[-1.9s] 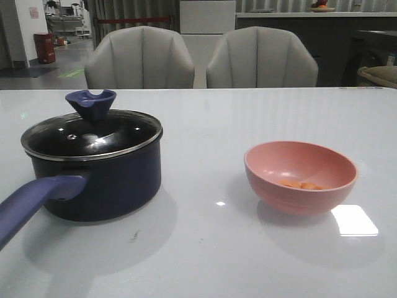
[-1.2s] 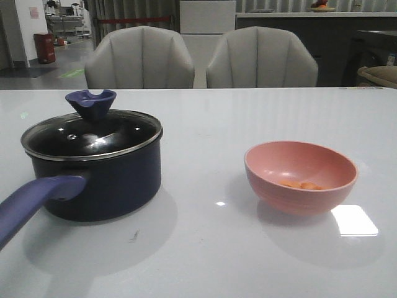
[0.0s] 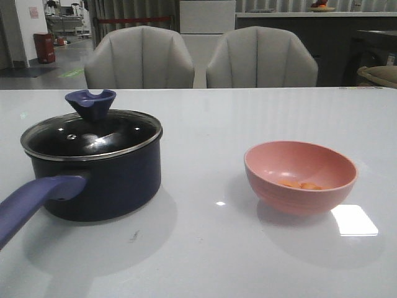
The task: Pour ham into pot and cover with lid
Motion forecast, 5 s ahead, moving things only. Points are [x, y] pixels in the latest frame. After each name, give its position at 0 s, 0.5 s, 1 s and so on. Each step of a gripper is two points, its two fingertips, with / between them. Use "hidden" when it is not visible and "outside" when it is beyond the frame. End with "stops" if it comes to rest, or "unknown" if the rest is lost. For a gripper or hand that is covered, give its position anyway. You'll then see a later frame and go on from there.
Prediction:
glass lid with blue knob: [92, 130] [92, 130] [92, 130] [92, 130] [92, 130] [92, 130] [93, 129] [39, 98] [6, 78] hidden hidden
robot's left gripper: outside outside outside [1, 38]/[56, 29] [103, 76]/[149, 74] [104, 103]/[149, 102] [112, 105]/[145, 104] [90, 69]/[124, 70] outside outside outside

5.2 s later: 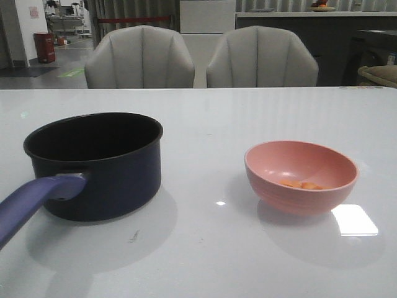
pink bowl: [301, 177] [301, 177] [301, 177] [301, 177] [301, 177] [301, 177] [301, 177] [301, 177] [300, 175] [279, 107] [151, 55]
ham slices: [302, 187] [302, 187] [302, 187] [302, 187] [302, 187] [302, 187] [302, 187] [302, 187] [302, 187] hidden [156, 69]
robot's right gripper: outside outside outside outside outside outside outside [351, 134]/[391, 139] [333, 174]/[348, 176] [305, 102]/[318, 104] [181, 49]/[193, 50]

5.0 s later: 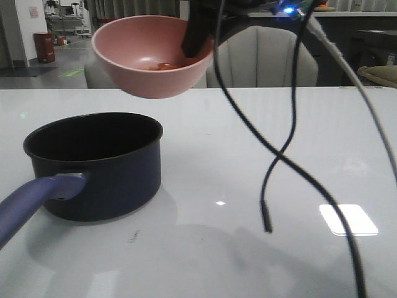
pink bowl: [153, 56] [94, 26] [91, 52] [87, 79] [70, 77] [68, 58] [181, 51] [298, 119] [310, 174] stops
ham slices: [159, 70] [99, 60] [89, 91] [79, 121] hidden hidden hidden hidden hidden hidden hidden
robot's right gripper: [186, 50]/[197, 50] [132, 16]/[144, 16] [114, 37]/[123, 26] [110, 57]/[117, 46] [95, 38]/[104, 27] [109, 39]/[123, 38] [222, 50]/[234, 50] [325, 112]/[337, 112] [334, 166]/[351, 167] [330, 83]/[363, 82] outside

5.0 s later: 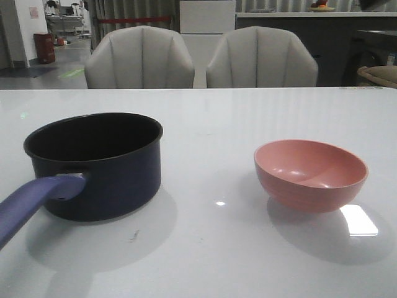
robot's left gripper: outside outside outside outside outside outside outside outside outside outside/[22, 69] [98, 99]/[127, 96]

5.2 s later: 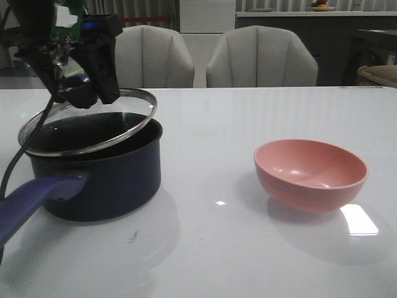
glass lid with blue knob: [87, 119] [87, 121] [86, 123] [86, 126] [86, 130] [89, 131] stops
robot's left gripper: [108, 96]/[136, 94] [107, 105]/[136, 103] [115, 104]/[142, 102] [112, 107]/[140, 106] [117, 110]/[149, 107] [123, 104]/[155, 101] [123, 73]/[155, 70] outside outside outside outside

